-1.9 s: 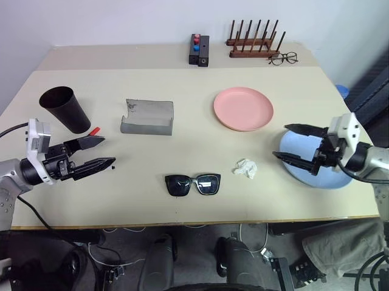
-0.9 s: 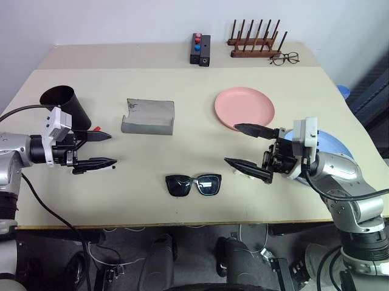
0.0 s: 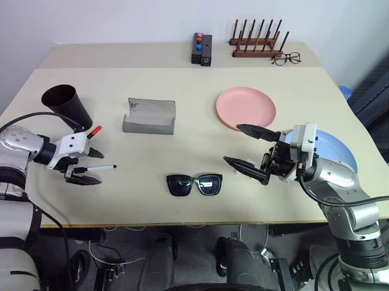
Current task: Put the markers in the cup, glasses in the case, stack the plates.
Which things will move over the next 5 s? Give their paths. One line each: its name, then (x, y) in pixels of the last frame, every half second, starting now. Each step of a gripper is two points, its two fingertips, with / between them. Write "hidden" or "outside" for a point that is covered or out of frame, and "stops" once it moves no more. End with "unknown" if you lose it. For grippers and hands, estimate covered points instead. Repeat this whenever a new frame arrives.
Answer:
white marker with black cap: (95, 170) (96, 171) (102, 144) (63, 75) (26, 45) (43, 69) (53, 81) hidden hidden hidden hidden
left gripper: (105, 158)/(102, 182) (109, 164)/(108, 174) (111, 136)/(111, 139) (60, 61)/(64, 63) (16, 30)/(23, 31) (33, 55)/(39, 55) (40, 66)/(49, 67) (40, 60)/(67, 62) (92, 84)/(111, 93) (94, 122)/(111, 129) (88, 139)/(95, 142)
right gripper: (236, 126)/(223, 158) (236, 124)/(222, 155) (236, 120)/(222, 151) (236, 114)/(222, 143) (237, 112)/(223, 140) (239, 112)/(226, 140) (243, 112)/(228, 140) (244, 111)/(229, 140) (243, 110)/(228, 138) stops

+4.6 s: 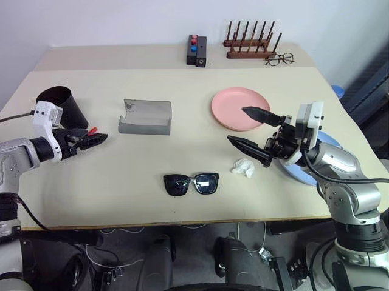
black marker with red cap: (82, 142) (82, 142) (82, 142) (83, 144) (87, 155) (91, 175) (95, 194) (101, 198) (98, 177) (92, 102) (50, 48)
left gripper: (91, 130)/(109, 135) (88, 141)/(91, 144) (86, 143)/(90, 146) (85, 148)/(89, 151) (84, 156)/(87, 160) (91, 168)/(98, 176) (99, 179)/(109, 193) (109, 181)/(119, 194) (108, 164)/(111, 168) (92, 88)/(94, 93) (43, 33)/(48, 35)
right gripper: (241, 109)/(227, 136) (241, 110)/(227, 138) (241, 111)/(227, 138) (242, 112)/(227, 139) (242, 112)/(227, 139) (242, 116)/(228, 143) (241, 120)/(228, 148) (242, 121)/(229, 149) (241, 121)/(228, 150) (237, 122)/(225, 152) (239, 108)/(224, 137)

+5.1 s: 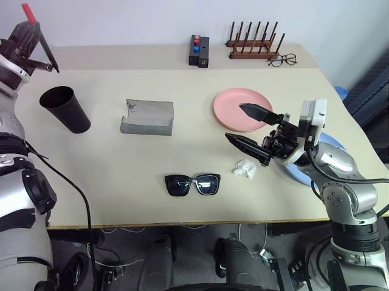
black marker with red cap: (41, 38) (40, 64) (70, 106) (76, 109) stops
gray glasses case: (148, 118) (148, 118) (148, 118) (148, 118) (148, 118) (148, 118) (147, 118) (139, 123) (119, 148) (122, 166) (125, 181)
left gripper: (33, 22)/(38, 23) (22, 41)/(32, 43) (19, 49)/(47, 53) (49, 55)/(76, 64) (134, 90)/(146, 109) (148, 105)/(159, 125) (150, 118)/(160, 133) (148, 131)/(153, 136) (125, 155)/(128, 158) (126, 178)/(129, 184) (127, 196)/(131, 204)
right gripper: (239, 105)/(224, 134) (242, 108)/(228, 136) (243, 108)/(229, 136) (245, 109)/(231, 138) (253, 113)/(241, 143) (269, 115)/(253, 142) (269, 113)/(252, 140) (269, 112)/(252, 139) (267, 112)/(249, 139) (265, 114)/(248, 141) (262, 118)/(247, 147)

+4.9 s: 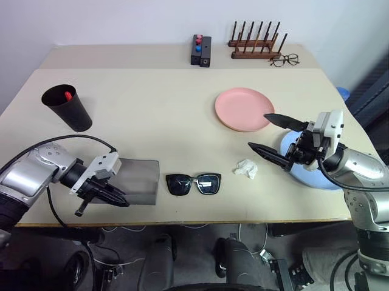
gray glasses case: (125, 181) (128, 181) (130, 179) (130, 179) (132, 178) stops
black sunglasses: (193, 184) (193, 184) (193, 184) (193, 184) (193, 184) (193, 184) (195, 185) (198, 185) (199, 176) (186, 158) (150, 159)
left gripper: (126, 196)/(129, 205) (131, 193)/(136, 202) (132, 191)/(137, 200) (142, 171)/(140, 192) (172, 157)/(168, 181) (200, 161)/(196, 184) (207, 171)/(203, 188) (208, 180)/(207, 187) (209, 170)/(210, 174) (195, 150)/(197, 154) (159, 151)/(161, 155)
right gripper: (263, 115)/(247, 143) (256, 128)/(247, 163) (246, 135)/(241, 173) (247, 134)/(242, 172) (253, 139)/(248, 176) (260, 143)/(254, 179) (260, 141)/(253, 177) (261, 140)/(252, 175) (261, 136)/(251, 172) (259, 134)/(249, 169) (257, 132)/(248, 167)

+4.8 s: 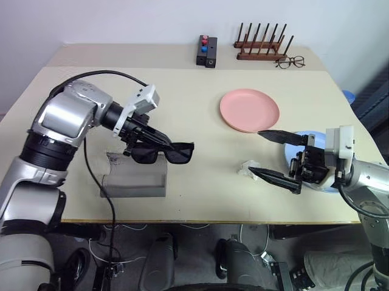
gray glasses case: (134, 176) (134, 176) (134, 177) (134, 178) (133, 183) (132, 185) (132, 185) (132, 186) (132, 186) (133, 188) (132, 192)
black sunglasses: (162, 153) (130, 167) (128, 175) (133, 181) (134, 187) (134, 189) (135, 189) (135, 189) (135, 189) (135, 189) hidden
left gripper: (172, 145)/(174, 150) (140, 159)/(142, 164) (138, 167)/(140, 173) (143, 174)/(145, 180) (146, 180)/(147, 187) (148, 179)/(146, 192) (146, 166)/(143, 185) (142, 140)/(142, 150) (140, 147)/(142, 150) (142, 164)/(143, 168) (145, 178)/(146, 182)

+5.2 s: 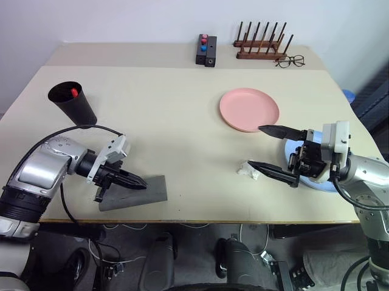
blue plate: (319, 159) (319, 159) (319, 159) (319, 159) (321, 159) (322, 160) (323, 161) (329, 127) (283, 93) (247, 96) (241, 105)
left gripper: (146, 184)/(147, 188) (151, 159)/(152, 171) (156, 135)/(157, 154) (162, 117)/(163, 142) (166, 118)/(167, 144) (170, 118)/(170, 146) (173, 119)/(173, 148) (167, 113)/(170, 141) (162, 103)/(168, 131) stops
right gripper: (258, 127)/(247, 161) (263, 123)/(249, 153) (268, 119)/(250, 145) (273, 121)/(253, 143) (286, 138)/(271, 156) (299, 156)/(289, 170) (310, 172)/(303, 181) (315, 139)/(309, 144) (272, 113)/(266, 117) (240, 113)/(235, 118) (245, 93)/(230, 113)

